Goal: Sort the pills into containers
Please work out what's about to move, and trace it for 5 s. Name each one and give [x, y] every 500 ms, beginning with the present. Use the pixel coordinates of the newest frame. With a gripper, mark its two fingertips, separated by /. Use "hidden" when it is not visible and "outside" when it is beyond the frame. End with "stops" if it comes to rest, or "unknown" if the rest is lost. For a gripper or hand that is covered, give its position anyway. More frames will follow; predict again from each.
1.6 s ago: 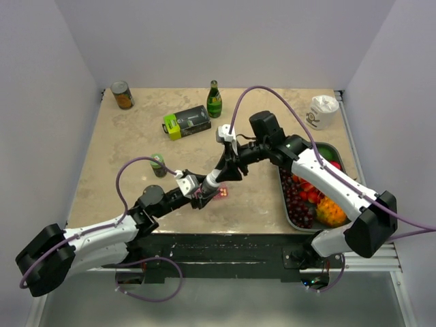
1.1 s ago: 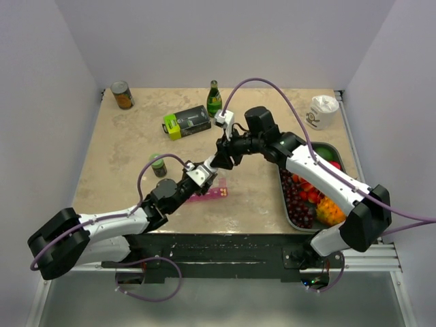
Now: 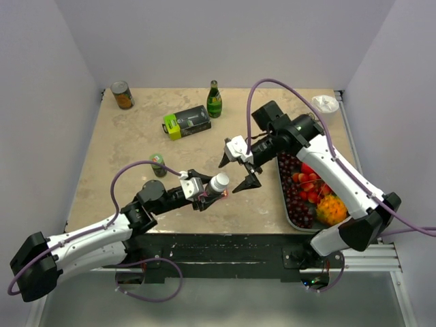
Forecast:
white-capped pill bottle: [217, 185] [215, 183] [214, 180] [212, 177] [209, 176] [212, 181] [216, 189] [218, 191] [212, 183] [206, 167] [206, 170]
robot's left gripper: [218, 179]/[224, 194] [220, 183]/[225, 197] [217, 179]/[223, 192] [207, 173]/[216, 184] [207, 168]/[216, 179] [212, 178]/[218, 191] [219, 188]/[222, 202] [221, 189]/[223, 203] [214, 182]/[219, 196] [205, 161]/[215, 170] [203, 159]/[212, 171]
robot's right gripper: [232, 192]/[219, 168] [224, 189]/[218, 178] [221, 183]/[218, 172] [209, 174]/[212, 166] [205, 178]/[212, 162] [230, 184]/[220, 156] [233, 199]/[217, 177] [225, 194]/[216, 182] [215, 187]/[211, 176] [204, 162]/[208, 154] [212, 164]/[215, 142]

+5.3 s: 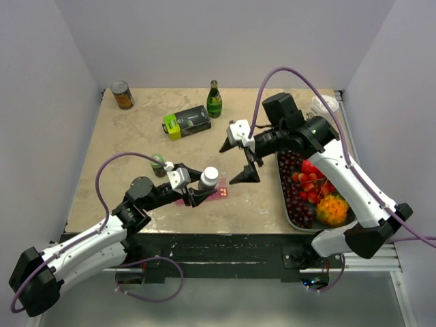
white-capped pill bottle: [208, 179] [217, 190] [215, 188] [206, 167] [206, 163] [214, 176] [213, 172] [209, 167] [204, 164] [213, 180] [214, 179]
robot's left gripper: [211, 175]/[217, 189] [220, 187]/[222, 202] [218, 186]/[221, 200] [206, 162]/[216, 173] [205, 156]/[215, 166] [218, 172]/[223, 186] [221, 178]/[224, 192] [208, 157]/[218, 167] [205, 159]/[215, 170] [218, 179]/[222, 193] [221, 182]/[225, 197]
robot's right gripper: [229, 182]/[219, 152] [227, 199]/[215, 179] [219, 191]/[214, 180] [203, 165]/[206, 156] [209, 158]/[213, 138] [220, 188]/[210, 161] [220, 184]/[215, 172] [208, 163]/[211, 154] [216, 173]/[217, 150] [228, 188]/[214, 160] [222, 190]/[213, 175]

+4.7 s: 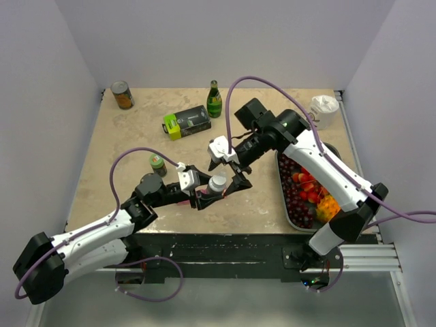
white-capped pill bottle: [216, 186] [213, 176] [211, 166] [212, 167] [219, 184] [219, 180] [218, 178] [224, 195] [223, 192] [214, 174] [216, 175]
robot's left gripper: [220, 181]/[224, 195] [221, 182]/[225, 196] [210, 163]/[219, 174] [210, 159]/[219, 170] [224, 182]/[227, 197] [222, 180]/[227, 194] [217, 162]/[227, 173] [229, 193]/[231, 207] [229, 194]/[230, 209] [211, 167]/[221, 177] [216, 170]/[223, 183]
robot's right gripper: [224, 193]/[210, 170] [220, 187]/[214, 177] [211, 164]/[214, 156] [226, 162]/[229, 139] [230, 198]/[216, 176] [221, 187]/[218, 176] [220, 169]/[224, 150] [234, 199]/[217, 175] [230, 198]/[224, 189] [214, 170]/[217, 163] [236, 180]/[228, 151]

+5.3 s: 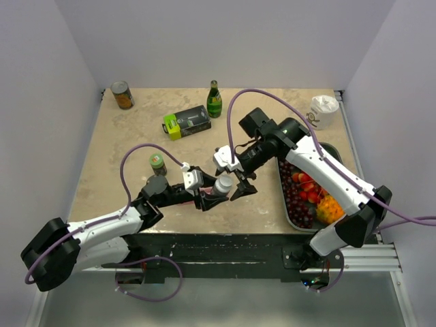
white-capped pill bottle: [221, 187] [221, 187] [216, 182] [216, 184] [221, 198] [220, 199] [215, 187] [216, 179] [219, 185] [226, 178] [240, 160]
robot's left gripper: [225, 183]/[228, 197] [225, 185]/[228, 199] [212, 165]/[222, 175] [213, 175]/[222, 186] [224, 195]/[227, 209] [225, 200]/[227, 213] [220, 181]/[227, 193] [220, 172]/[228, 185] [226, 180]/[232, 194] [227, 181]/[232, 195] [214, 167]/[226, 190]
robot's right gripper: [230, 198]/[217, 175] [226, 190]/[220, 179] [213, 168]/[217, 161] [227, 166]/[227, 140] [238, 203]/[221, 180] [229, 202]/[222, 193] [216, 187]/[214, 178] [224, 185]/[221, 164] [224, 195]/[216, 174] [221, 190]/[217, 179] [234, 163]/[234, 153]

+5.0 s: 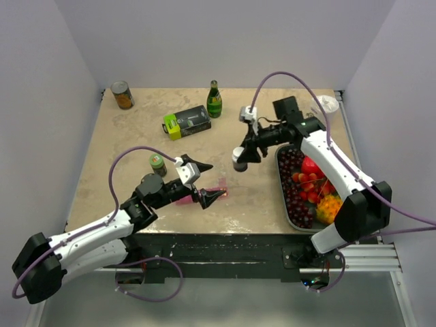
white-capped pill bottle: [240, 159] [272, 138] [283, 132] [284, 132] [284, 132] [284, 132] [284, 132] [284, 132] [284, 132] [284, 132] hidden
robot's left gripper: [213, 166]/[225, 189] [198, 165]/[211, 189] [198, 169]/[209, 193] [199, 180]/[204, 203] [199, 184]/[201, 202] [202, 187]/[203, 197] [203, 186]/[205, 196] [204, 185]/[206, 195] [204, 185]/[207, 195] [205, 185]/[207, 195] [203, 179]/[210, 199]
robot's right gripper: [237, 160]/[239, 150] [279, 123]/[288, 120] [278, 127]/[291, 125] [266, 126]/[282, 113] [229, 161]/[231, 158] [227, 169]/[228, 167] [223, 182]/[223, 181] [223, 186]/[223, 185] [225, 181]/[225, 180] [226, 188]/[226, 187] [244, 159]/[250, 147]

